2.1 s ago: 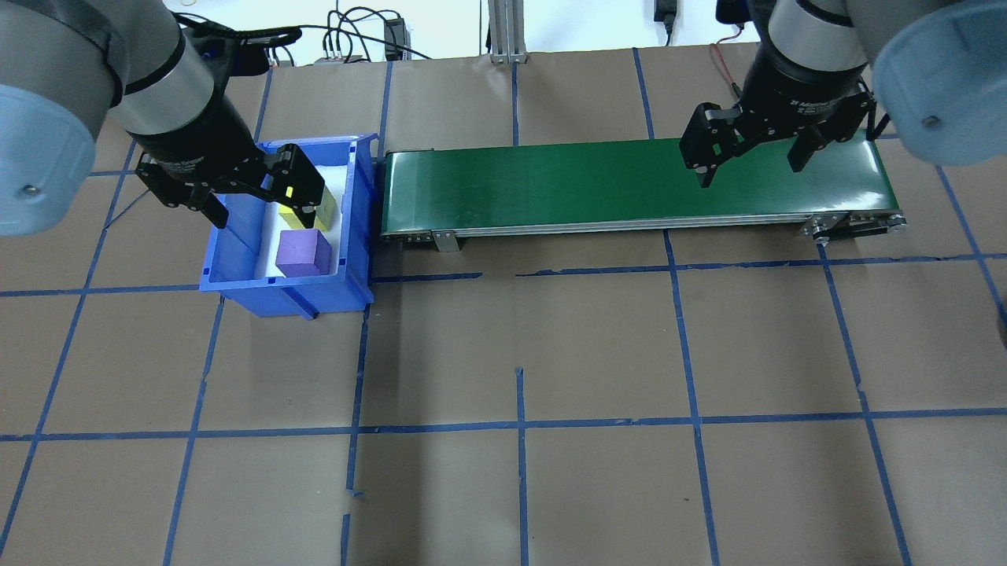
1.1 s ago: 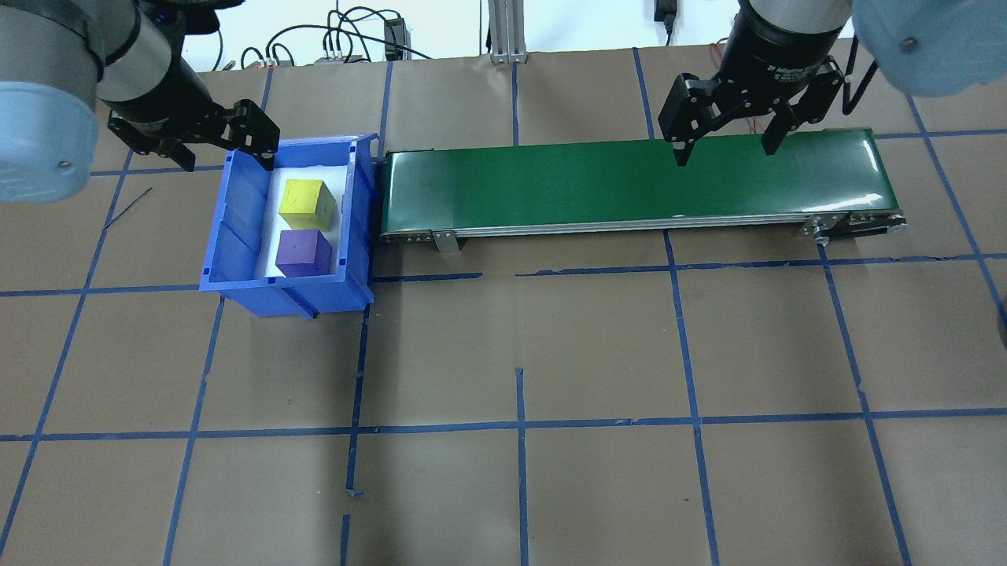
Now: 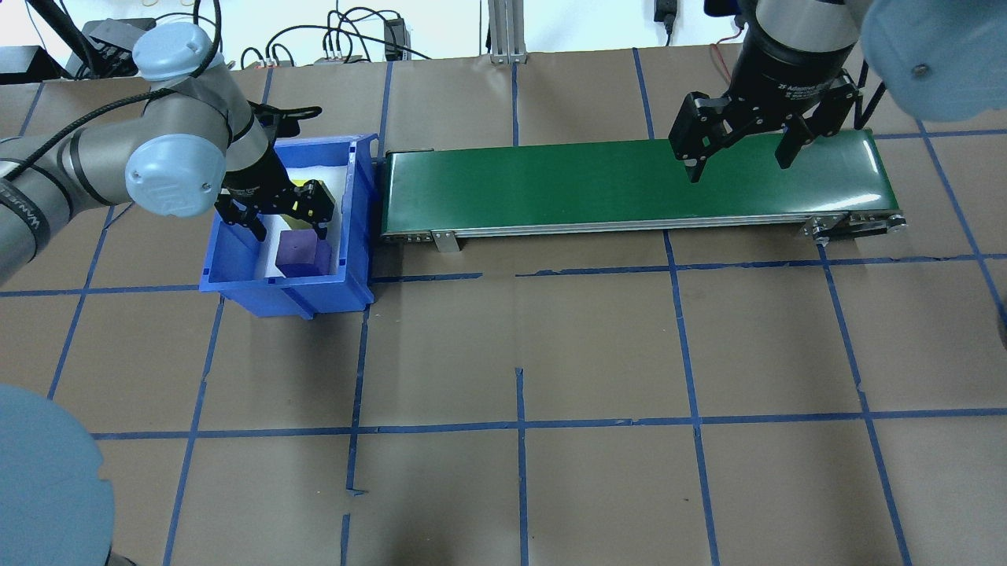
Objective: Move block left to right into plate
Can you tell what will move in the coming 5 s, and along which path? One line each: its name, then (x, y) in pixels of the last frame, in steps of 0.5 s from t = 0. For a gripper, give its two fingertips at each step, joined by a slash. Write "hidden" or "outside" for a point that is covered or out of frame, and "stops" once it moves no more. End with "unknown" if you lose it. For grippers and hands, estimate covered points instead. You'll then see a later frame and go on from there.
purple block: (304, 253) (304, 253) (301, 213) (326, 127) (363, 123) (401, 160) (412, 180) (422, 187) (458, 186) (481, 185) (502, 184)
robot's left gripper: (264, 233)/(321, 231) (295, 256)/(321, 255) (275, 220)/(300, 219) (316, 113)/(342, 111) (357, 115)/(382, 113) (400, 158)/(426, 157) (382, 169)/(439, 166) (358, 146)/(418, 145) (253, 130)/(317, 126) (214, 155)/(275, 154) (234, 174)/(293, 166)
robot's right gripper: (693, 173)/(777, 161) (697, 177)/(781, 165) (696, 179)/(780, 166) (698, 182)/(781, 169) (698, 186)/(781, 173) (698, 188)/(781, 175) (700, 189)/(783, 177) (703, 186)/(786, 174) (743, 167)/(827, 162) (819, 149)/(898, 162) (854, 136)/(921, 155)

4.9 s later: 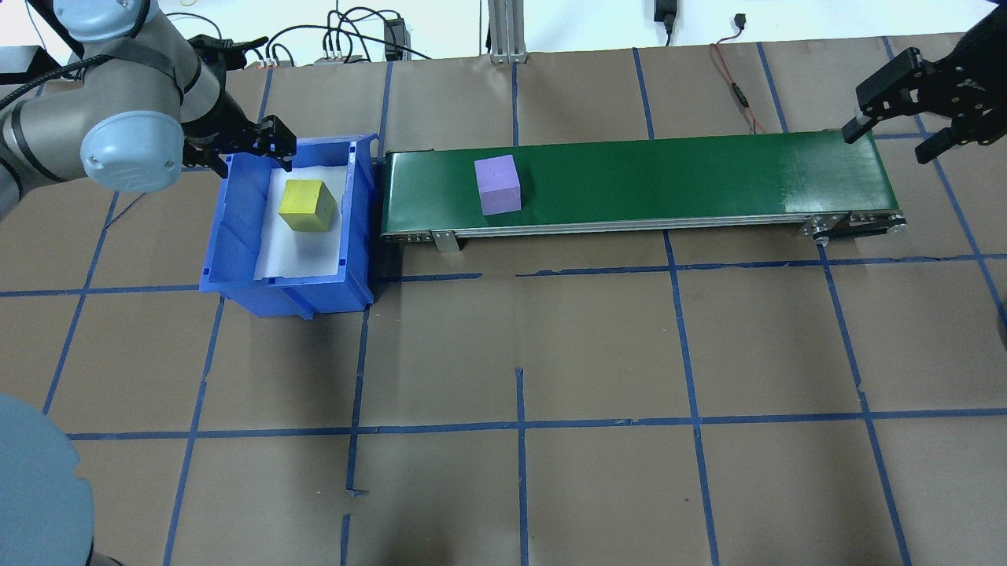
purple block: (497, 184) (518, 184) (542, 182) (563, 180) (586, 179) (607, 178) (627, 178) (647, 176) (664, 176) (694, 174) (716, 173)
yellow block: (307, 204) (307, 204) (307, 204) (303, 201) (285, 181) (272, 112) (347, 106) (408, 134) (422, 158) (450, 156) (470, 156)
robot's left gripper: (228, 170)/(287, 164) (256, 183)/(310, 175) (268, 189)/(319, 186) (297, 206)/(313, 205) (281, 184)/(297, 183) (270, 112)/(290, 112) (361, 102)/(384, 103) (385, 138)/(440, 138) (362, 152)/(420, 152) (254, 157)/(333, 157) (159, 210)/(252, 210)
robot's right gripper: (848, 136)/(917, 155) (852, 155)/(914, 171) (832, 158)/(887, 173) (830, 169)/(881, 174) (842, 161)/(888, 167) (848, 155)/(885, 161) (831, 146)/(860, 148) (846, 157)/(871, 165) (856, 157)/(881, 172) (859, 150)/(894, 179) (815, 157)/(855, 181)

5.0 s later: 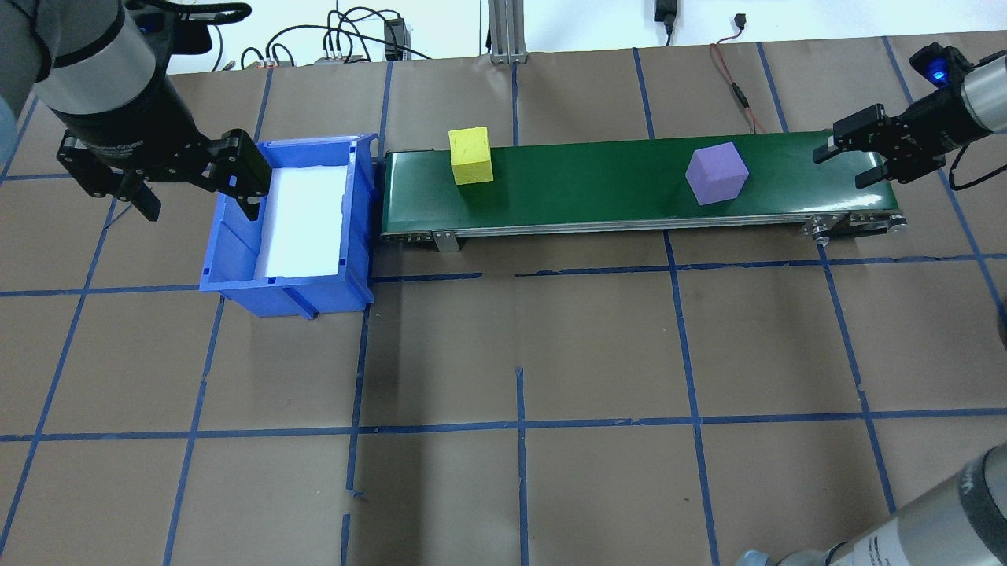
purple block: (717, 173) (736, 173) (761, 171) (781, 171) (797, 171) (817, 169) (857, 170) (930, 175) hidden hidden hidden
yellow block: (470, 156) (489, 154) (512, 154) (533, 153) (547, 152) (571, 151) (591, 151) (611, 150) (631, 148) (652, 148) (672, 146)
robot's left gripper: (157, 211)/(250, 211) (142, 218)/(230, 224) (170, 201)/(252, 207) stops
robot's right gripper: (814, 157)/(853, 181) (798, 151)/(836, 174) (796, 144)/(833, 163) (792, 151)/(828, 165) (791, 151)/(827, 166) (793, 161)/(830, 174) (819, 174)/(833, 177) (886, 177)/(903, 178) outside outside outside

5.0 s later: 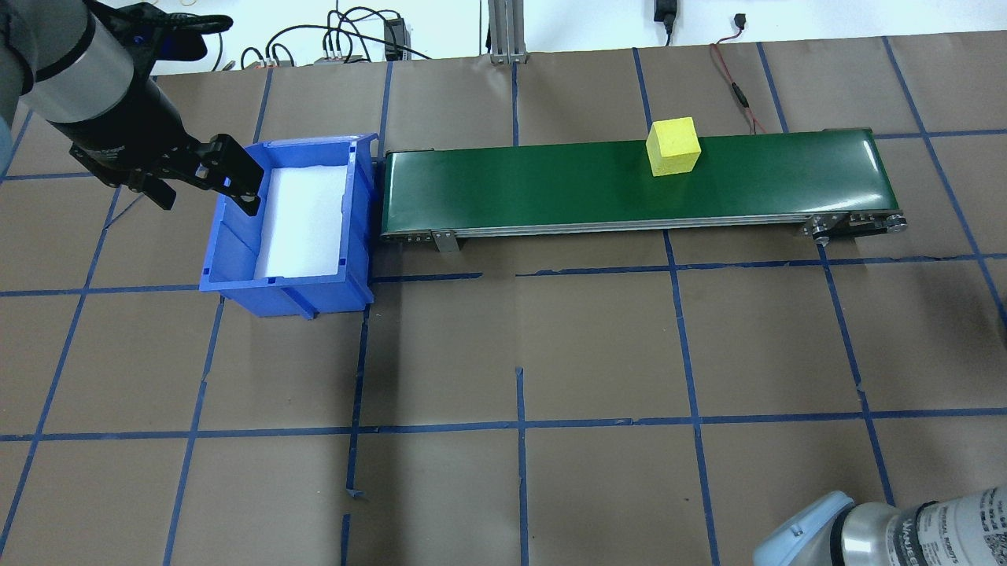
yellow block: (673, 146) (693, 145) (714, 145) (730, 143) (755, 142) (776, 143) (786, 143) (819, 144) (952, 224) hidden hidden
robot's right gripper: outside outside (862, 153)/(910, 175) (787, 119)/(833, 137) (769, 118)/(812, 135) (762, 126)/(804, 142) (772, 145)/(789, 150) (823, 153)/(836, 154) (951, 243)/(970, 243) outside outside

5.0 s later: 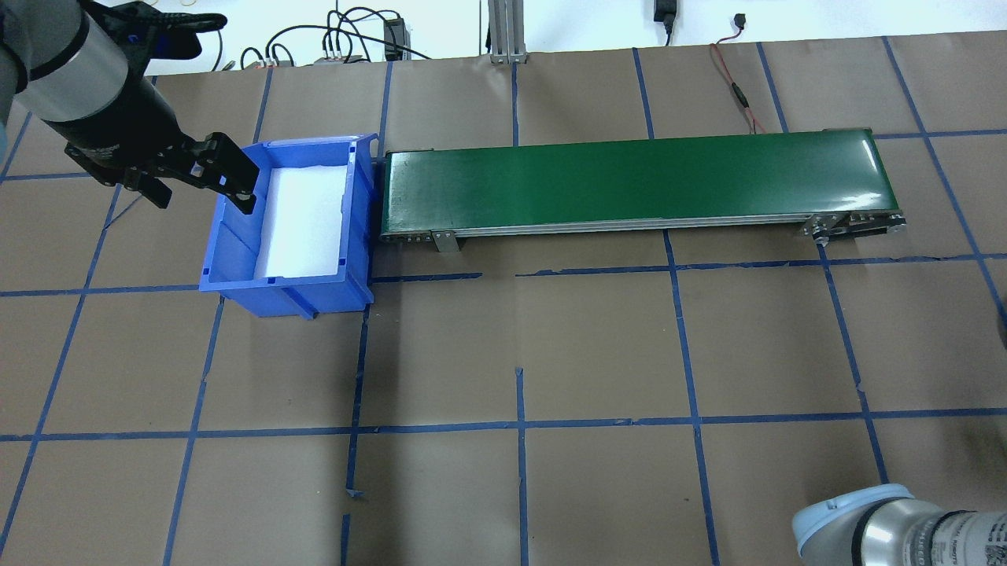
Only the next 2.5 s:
robot's right gripper: outside outside outside (959, 238)/outside (765, 158)/(861, 168) (689, 186)/(779, 195)

